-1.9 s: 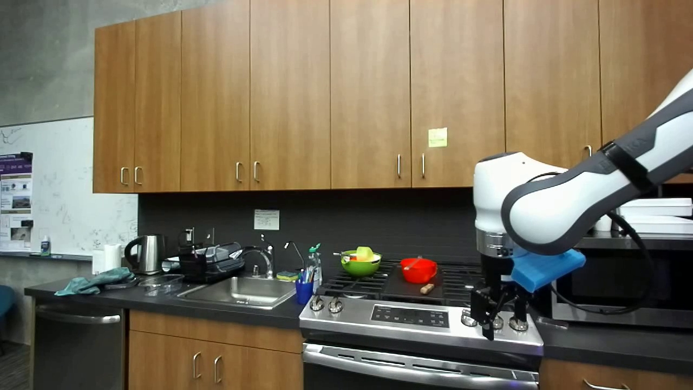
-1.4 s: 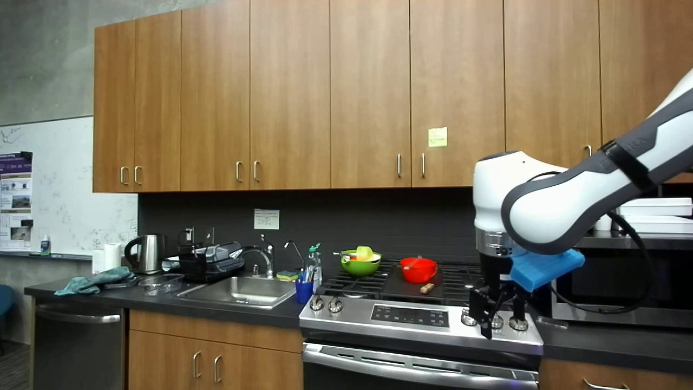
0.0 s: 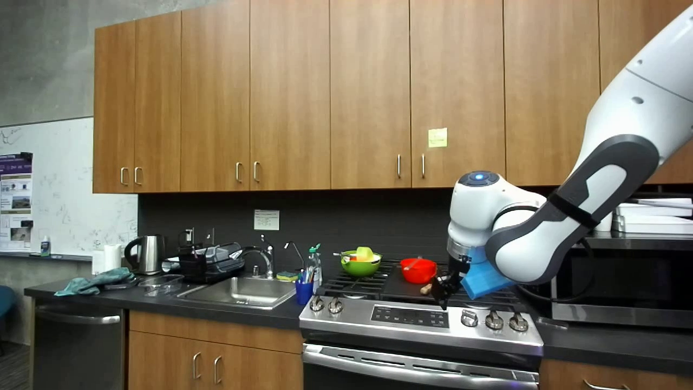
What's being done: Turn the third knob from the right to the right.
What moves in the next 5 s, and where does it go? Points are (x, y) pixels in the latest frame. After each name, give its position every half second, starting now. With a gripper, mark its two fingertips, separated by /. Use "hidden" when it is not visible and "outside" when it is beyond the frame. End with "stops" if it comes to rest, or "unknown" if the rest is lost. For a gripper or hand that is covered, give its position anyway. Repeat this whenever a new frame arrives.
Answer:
gripper: (475, 295)/(445, 306) (492, 300)/(462, 312) (484, 295)/(454, 304) (482, 300)/(453, 310) (484, 298)/(458, 310) (488, 294)/(464, 306) (482, 291)/(463, 304) (480, 298)/(465, 314) (479, 298)/(465, 313) (476, 302)/(463, 318) (476, 303)/(463, 319)

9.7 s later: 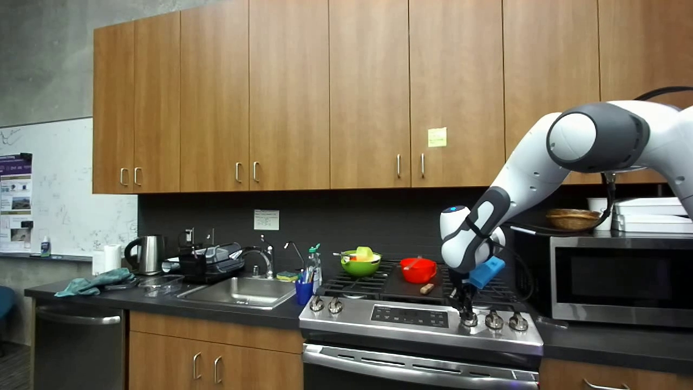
gripper: (470, 310)/(464, 316) (469, 312)/(465, 314) (470, 312)/(466, 313) (471, 312)/(466, 313) (472, 312)/(466, 312) (472, 312)/(466, 312) (472, 313)/(467, 312) (472, 313)/(466, 312) (472, 313)/(460, 311) (475, 315)/(459, 312) (476, 307)/(452, 302)

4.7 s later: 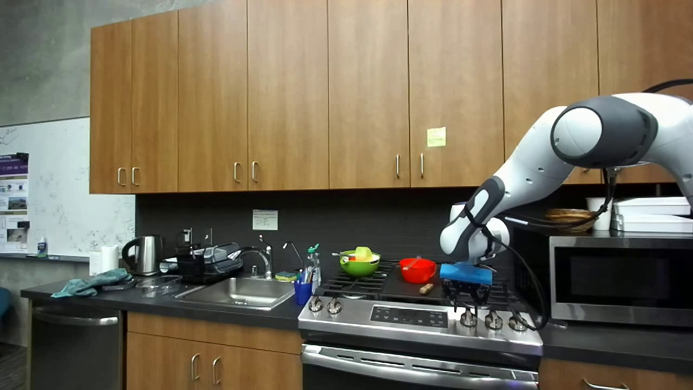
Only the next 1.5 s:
gripper: (476, 314)/(458, 311) (479, 301)/(450, 295) (485, 292)/(457, 284) (495, 289)/(465, 278)

